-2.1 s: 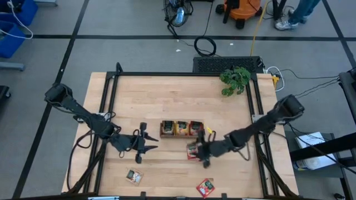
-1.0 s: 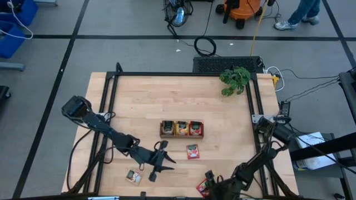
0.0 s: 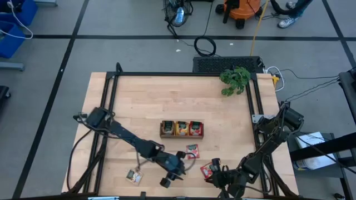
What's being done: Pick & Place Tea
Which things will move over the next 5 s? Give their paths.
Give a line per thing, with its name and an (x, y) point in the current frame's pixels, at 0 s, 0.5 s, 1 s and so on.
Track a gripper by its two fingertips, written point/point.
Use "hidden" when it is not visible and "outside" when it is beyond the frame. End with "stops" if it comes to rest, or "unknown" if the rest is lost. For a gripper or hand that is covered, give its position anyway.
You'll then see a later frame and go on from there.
red tea packet: (209, 170) (208, 170) (208, 171) (207, 171) (207, 171) (206, 172) (205, 172) (205, 172) (205, 171) (207, 165) (205, 159)
robot's left gripper: (186, 175)/(183, 180) (196, 175)/(192, 179) (200, 171)/(198, 175) (202, 171)/(199, 174) (199, 168)/(196, 172) (198, 168)/(195, 172) (198, 169)/(195, 172) (198, 169)/(195, 173) (198, 170)/(195, 174) (188, 170)/(184, 173) (171, 163)/(168, 167)
robot's right gripper: (205, 182)/(205, 182) (218, 171)/(218, 171) (221, 173)/(221, 173) (216, 176)/(217, 174) (213, 174)/(214, 171) (212, 170)/(213, 168) (215, 172)/(217, 170) (213, 169)/(215, 167) (211, 164)/(212, 164) (211, 166)/(211, 166) (210, 161)/(210, 161)

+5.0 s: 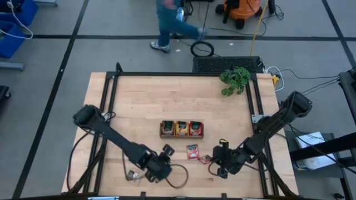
red tea packet: (205, 159) (202, 130) (197, 127) hidden hidden hidden hidden (195, 123) stops
robot's left gripper: (171, 163)/(168, 167) (169, 156)/(167, 161) (169, 155)/(167, 160) (169, 155)/(167, 160) (169, 155)/(167, 160) (169, 156)/(167, 160) (169, 156)/(167, 161) (168, 159)/(165, 163) (165, 167)/(162, 171) (163, 160)/(161, 165) (138, 184)/(138, 185)
robot's right gripper: (210, 161)/(210, 161) (204, 133)/(204, 133) (205, 123)/(205, 123) (201, 129)/(201, 129) (200, 129)/(200, 129) (200, 129)/(199, 126) (198, 130)/(198, 123) (199, 123)/(199, 115) (194, 155)/(192, 150) (194, 152)/(194, 152) (195, 158)/(195, 158)

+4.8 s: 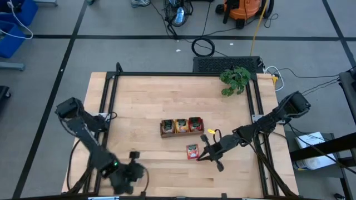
white tea packet: hidden (133, 177) (136, 173) (139, 173) (140, 172) (141, 173) (142, 173) (142, 173) (142, 173) (146, 172) (151, 169)
robot's left gripper: (146, 171)/(146, 174) (130, 188)/(130, 189) (128, 174)/(128, 175) (135, 165)/(136, 166) (134, 177)/(134, 177) (139, 181)/(139, 181) (131, 180)/(131, 180) (137, 184)/(137, 184) (133, 174)/(133, 175) (138, 170)/(138, 171) (144, 166)/(145, 167)
robot's right gripper: (196, 160)/(196, 160) (190, 166)/(190, 166) (178, 170)/(178, 170) (178, 169)/(178, 169) (165, 170)/(165, 170) (154, 157)/(154, 157) (158, 165)/(158, 165) (155, 163)/(155, 162) (155, 169)/(153, 164) (159, 168)/(158, 163) (160, 172)/(159, 167)

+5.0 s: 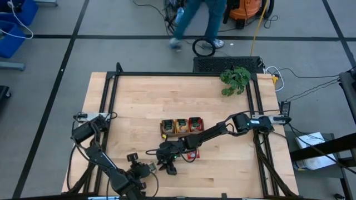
white tea packet: (151, 169) (156, 172) (157, 173) (160, 173) (165, 164) (172, 154) (166, 136) (166, 129) stops
robot's left gripper: (144, 166)/(145, 167) (150, 167)/(150, 168) (152, 166)/(152, 167) (156, 167)/(156, 168) (156, 167)/(157, 169) (151, 175)/(151, 176) (150, 168)/(150, 169) (148, 166)/(148, 167) (149, 167)/(149, 168) stops
robot's right gripper: (160, 172)/(159, 167) (166, 177)/(167, 173) (176, 176)/(178, 172) (173, 171)/(175, 167) (174, 166)/(174, 166) (175, 152)/(175, 152) (172, 127)/(172, 127) (171, 122)/(171, 122) (171, 126)/(171, 126) (171, 127)/(169, 124) (177, 119)/(175, 114)

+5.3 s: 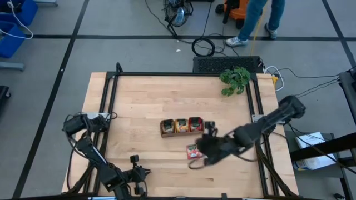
red tea packet: (192, 152) (192, 152) (192, 153) (187, 158) (185, 160) (186, 160) (187, 160) (188, 162) stops
robot's left gripper: (151, 170)/(151, 171) (169, 164)/(169, 166) (173, 161)/(173, 163) (174, 170)/(174, 171) (181, 170)/(180, 172) (183, 170)/(183, 171) (180, 164)/(180, 165) stops
robot's right gripper: (194, 139)/(194, 137) (198, 158)/(198, 158) (194, 149)/(194, 149) (186, 156)/(186, 156) (181, 156)/(181, 156) (184, 153)/(184, 153) (189, 157)/(189, 157) (192, 162)/(192, 162) (197, 160)/(198, 156) (200, 162)/(202, 158) (199, 163)/(201, 160)

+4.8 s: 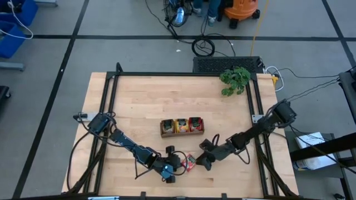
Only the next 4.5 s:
red tea packet: (189, 163) (189, 163) (190, 163) (192, 161) (194, 159) (201, 150) (203, 126) (198, 126) stops
robot's left gripper: (178, 163)/(178, 165) (178, 163)/(178, 164) (180, 162)/(180, 163) (183, 159)/(183, 160) (182, 162)/(182, 163) (170, 169)/(170, 171) (170, 164)/(170, 166) stops
robot's right gripper: (197, 163)/(198, 160) (203, 164)/(205, 161) (202, 162)/(205, 159) (201, 160)/(203, 156) (201, 158)/(201, 158) (203, 153)/(203, 153) (204, 127)/(204, 127) (199, 126)/(199, 126) (200, 127)/(200, 127) (199, 128)/(199, 123)

